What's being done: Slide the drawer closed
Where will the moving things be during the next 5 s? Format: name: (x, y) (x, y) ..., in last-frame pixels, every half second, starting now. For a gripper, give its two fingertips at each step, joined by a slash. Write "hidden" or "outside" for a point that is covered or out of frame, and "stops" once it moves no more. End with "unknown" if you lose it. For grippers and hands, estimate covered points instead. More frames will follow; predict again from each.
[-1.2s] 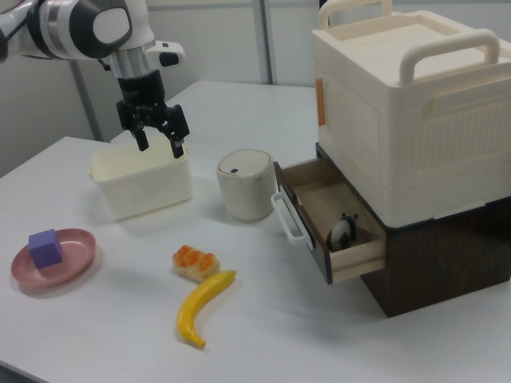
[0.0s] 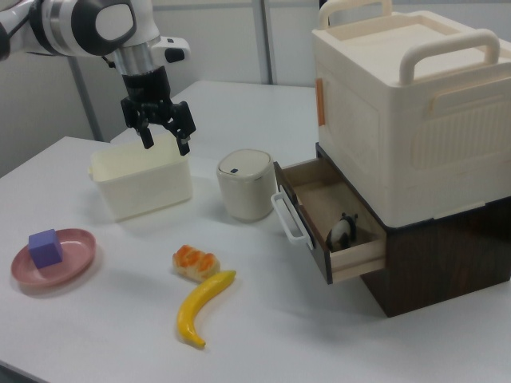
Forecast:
dark wooden drawer with white handle: (329, 219) (329, 219) (329, 219) (329, 219) (329, 219) (335, 218) (350, 213) (365, 208) (375, 205) stops
gripper: (186, 154)/(154, 149) (179, 158)/(162, 156) (169, 161)/(169, 161) (195, 179)/(194, 179) (239, 220)/(239, 219) (284, 229)/(284, 229) (314, 226)/(314, 225) (336, 219)/(336, 219) (308, 196)/(308, 196) (230, 178)/(230, 178) (186, 170)/(180, 168)

